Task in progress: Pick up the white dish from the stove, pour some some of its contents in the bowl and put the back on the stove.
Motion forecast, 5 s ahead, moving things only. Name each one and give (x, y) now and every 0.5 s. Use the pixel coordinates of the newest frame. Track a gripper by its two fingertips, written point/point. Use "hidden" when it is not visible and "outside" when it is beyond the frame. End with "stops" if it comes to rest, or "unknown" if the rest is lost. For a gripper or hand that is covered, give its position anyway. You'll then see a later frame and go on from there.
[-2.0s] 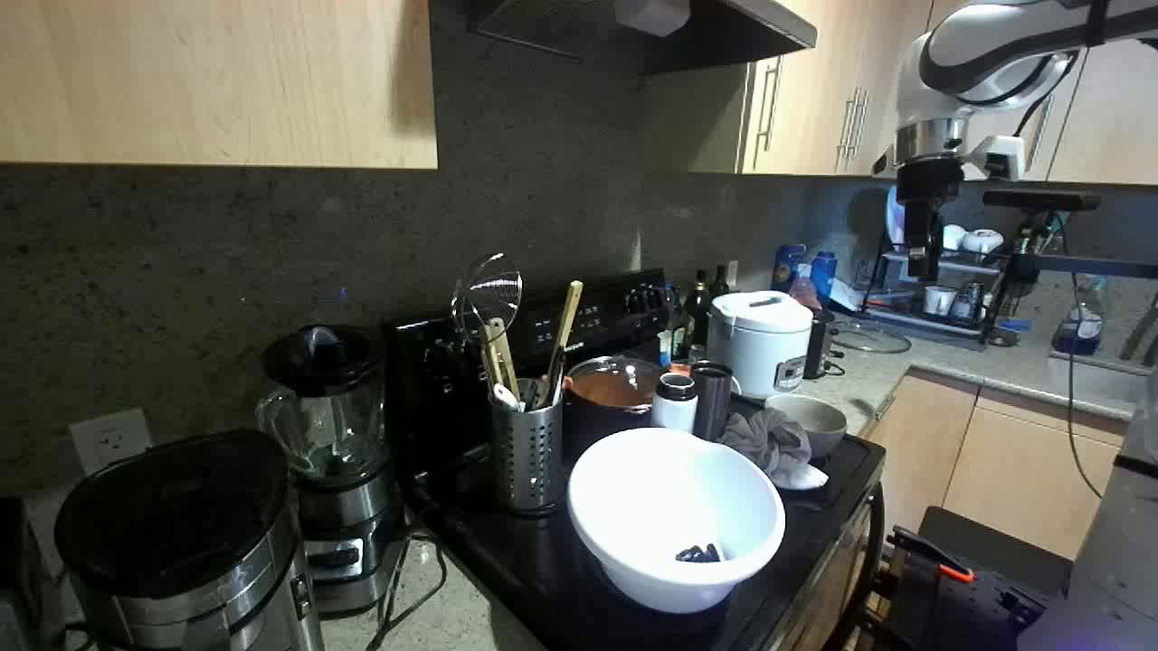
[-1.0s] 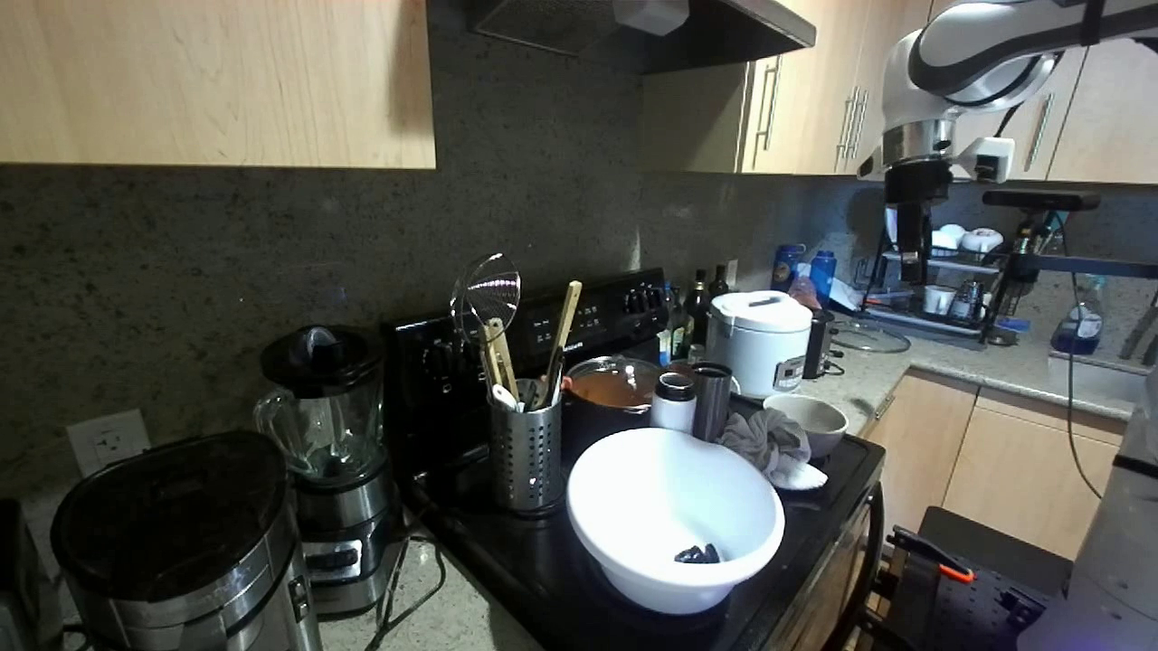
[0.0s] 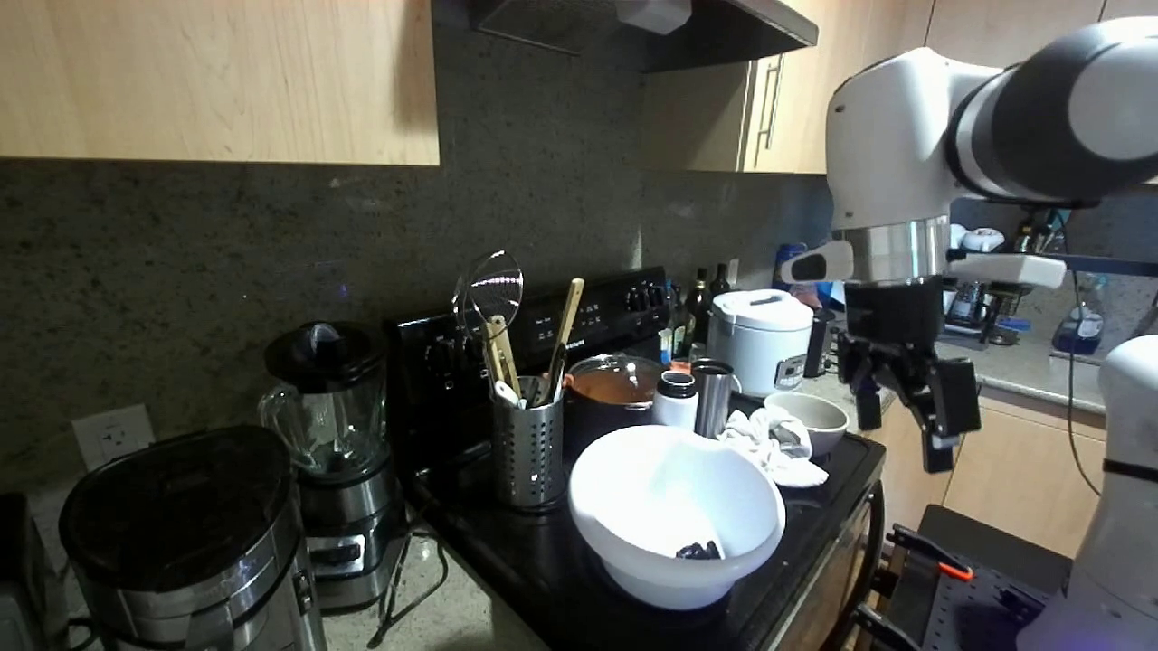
large white plastic bowl: (675, 517) (675, 517) (675, 517) (680, 520) (696, 529) (711, 538) (735, 550) (753, 531) (795, 503) (838, 452) (859, 417)
gripper: (868, 431)/(932, 469) (807, 508)/(867, 568) (742, 529)/(789, 594) (725, 544)/(762, 602) (735, 570)/(748, 592) (754, 578)/(759, 584) (792, 577)/(798, 582) (815, 541)/(821, 546) (856, 495)/(862, 499) (882, 443)/(886, 446) (886, 400)/(889, 402)

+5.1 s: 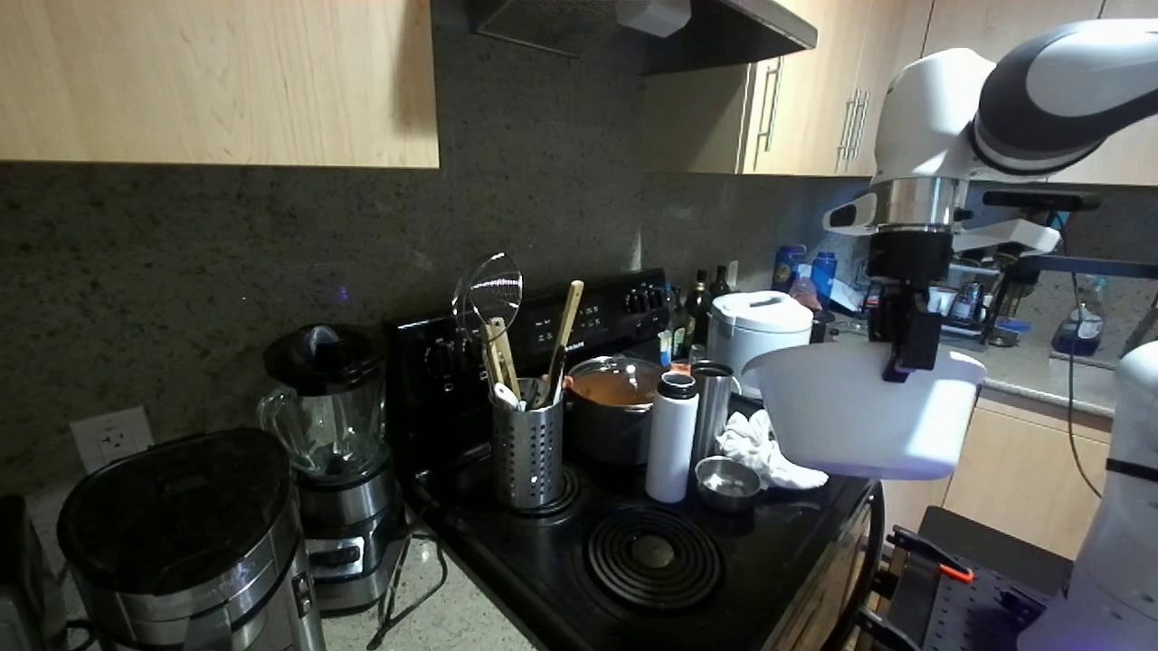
large white plastic bowl: (863, 409) (865, 380) (859, 382) (840, 382) (812, 373) (810, 368) (823, 369) stops
gripper: (886, 391)/(888, 392) (872, 359)/(874, 359) (867, 353)/(868, 353) (839, 352)/(839, 351) (800, 338)/(800, 337) (802, 332)/(801, 331) (809, 329)/(808, 327) (813, 326)/(812, 324) (826, 325)/(826, 323) stops

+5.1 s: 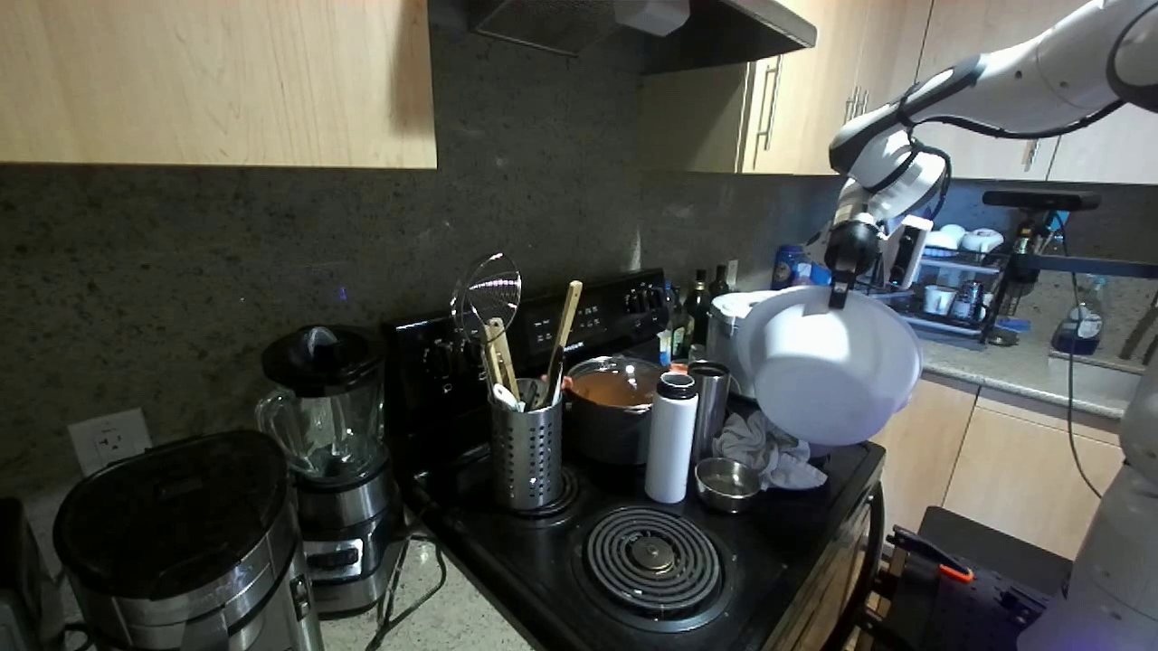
large white plastic bowl: (829, 363) (831, 365) (833, 367) (833, 368) (826, 363) (819, 359) (812, 357) (804, 357) (801, 354) (804, 347) (807, 343)
gripper: (834, 317)/(834, 314) (844, 317)/(845, 313) (854, 319)/(856, 315) (849, 313)/(851, 309) (841, 310)/(843, 306) (831, 308)/(832, 305) (828, 314)/(829, 311) (814, 315)/(815, 312) (811, 306)/(813, 302) (819, 295)/(820, 291) (822, 290)/(824, 287)

